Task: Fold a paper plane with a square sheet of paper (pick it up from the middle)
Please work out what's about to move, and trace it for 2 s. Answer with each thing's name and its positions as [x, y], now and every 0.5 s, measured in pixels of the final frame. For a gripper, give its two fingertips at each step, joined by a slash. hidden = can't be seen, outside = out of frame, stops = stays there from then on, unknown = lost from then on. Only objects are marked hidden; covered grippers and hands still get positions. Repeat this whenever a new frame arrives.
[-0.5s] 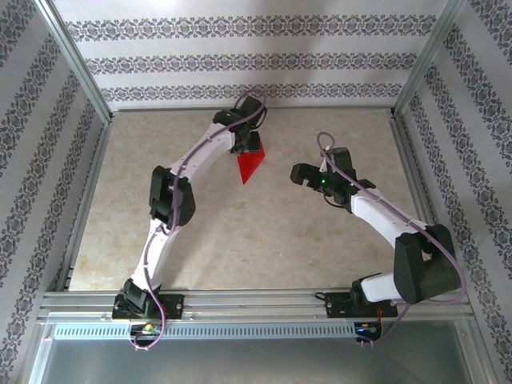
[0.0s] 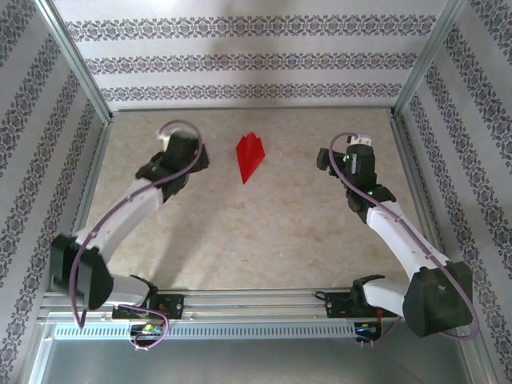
robot's left gripper: [169, 158]/[199, 152] [124, 198]/[151, 187] [143, 187]/[170, 183] [146, 182]/[174, 180] [149, 180]/[177, 178]
robot's right gripper: [326, 151]/[355, 158] [352, 174]/[379, 182] [331, 175]/[358, 175] stops

